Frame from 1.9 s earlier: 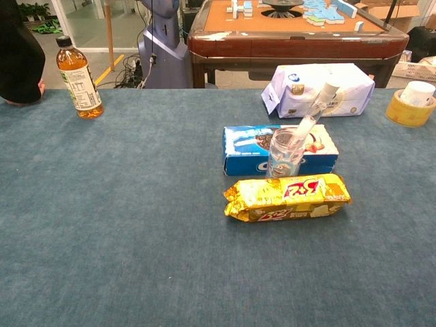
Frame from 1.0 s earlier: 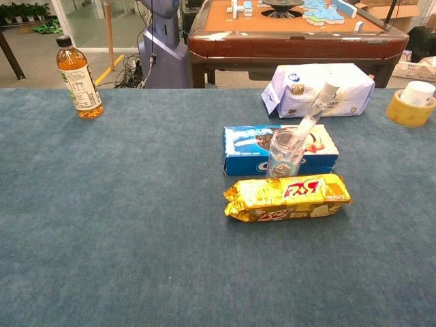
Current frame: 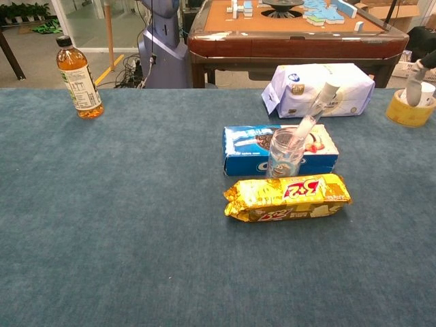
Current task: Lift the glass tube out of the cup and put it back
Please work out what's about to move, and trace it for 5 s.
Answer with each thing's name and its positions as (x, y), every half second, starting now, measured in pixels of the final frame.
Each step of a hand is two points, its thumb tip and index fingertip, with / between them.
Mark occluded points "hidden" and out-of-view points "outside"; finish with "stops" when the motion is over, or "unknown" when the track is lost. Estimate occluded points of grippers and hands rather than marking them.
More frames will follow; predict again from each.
glass test tube with white stopper: (304, 128) (304, 128) (304, 128) (300, 127) (292, 129) (284, 131) (281, 132) (289, 131) stops
five-fingered robot hand: (435, 78)/(413, 104) (382, 82)/(360, 114) (359, 97)/(340, 128) (332, 103)/(314, 134) (322, 100)/(304, 132) (314, 101)/(296, 133) (315, 99)/(297, 131) (334, 76)/(323, 99) (334, 82)/(330, 97) (311, 140)/(296, 95) (307, 135)/(288, 95)

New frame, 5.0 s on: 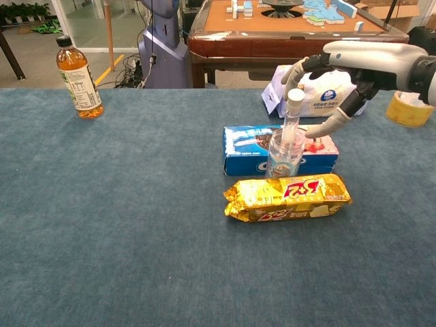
glass test tube with white stopper: (289, 131) (289, 131) (289, 131) (287, 131) (286, 129) (287, 125) (293, 111) (301, 96) (306, 83) (325, 63) (385, 64)
five-fingered robot hand: (307, 135)/(288, 95) (300, 144)/(285, 111) (296, 137)/(283, 112) (291, 132)/(282, 113) (288, 128)/(281, 114) (290, 124)/(284, 110) (297, 109)/(291, 98) (307, 94)/(299, 87) (313, 78)/(307, 69) (337, 47)/(330, 39) (399, 45)/(392, 38)

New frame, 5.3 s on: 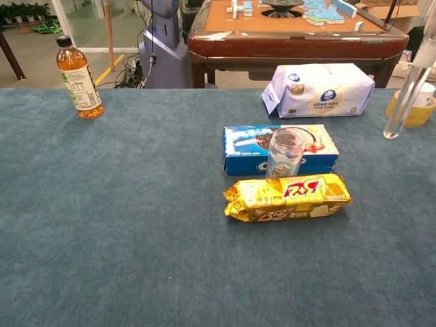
glass test tube with white stopper: (421, 64) (421, 68) (428, 86) (432, 93) (431, 91) (421, 74) (423, 83) (427, 86) (418, 79) (420, 98) (414, 97)
five-fingered robot hand: (435, 44)/(429, 37) (435, 49)/(433, 41) (435, 69)/(435, 60) (435, 78)/(435, 68) (435, 75)/(434, 65) (433, 55)/(431, 44) (433, 65)/(428, 56) (434, 69)/(431, 60) (429, 60)/(424, 52) (431, 80)/(428, 71) (429, 78)/(419, 71)

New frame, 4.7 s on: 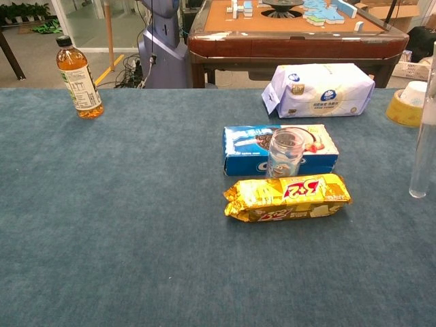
glass test tube with white stopper: (430, 117) (404, 84) (373, 55) (337, 47) (310, 59) (305, 80) (301, 102) (298, 118) (297, 123) (302, 125) (304, 127)
five-fingered robot hand: (435, 99)/(435, 90) (424, 64)/(407, 58) (393, 33)/(378, 30) (353, 24)/(343, 20) (320, 40)/(314, 34) (311, 68)/(307, 62) (307, 93)/(303, 85) (303, 111)/(300, 101) (304, 122)/(301, 110) (299, 129)/(301, 109) (314, 110)/(316, 85)

